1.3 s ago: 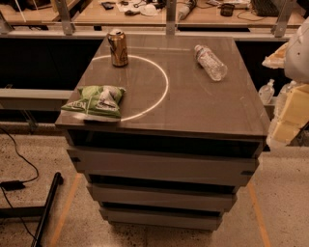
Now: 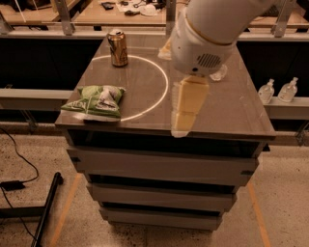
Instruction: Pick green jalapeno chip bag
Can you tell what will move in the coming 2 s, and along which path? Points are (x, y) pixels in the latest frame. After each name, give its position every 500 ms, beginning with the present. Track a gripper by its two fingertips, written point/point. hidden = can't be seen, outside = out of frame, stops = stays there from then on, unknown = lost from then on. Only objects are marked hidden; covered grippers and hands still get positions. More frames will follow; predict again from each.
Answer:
green jalapeno chip bag: (96, 103) (96, 103) (96, 103) (94, 104) (90, 106)
robot gripper with yellow fingers: (179, 134)/(163, 56) (141, 134)/(124, 65) (116, 137)/(100, 76) (102, 128)/(95, 92) (94, 119)/(93, 104)

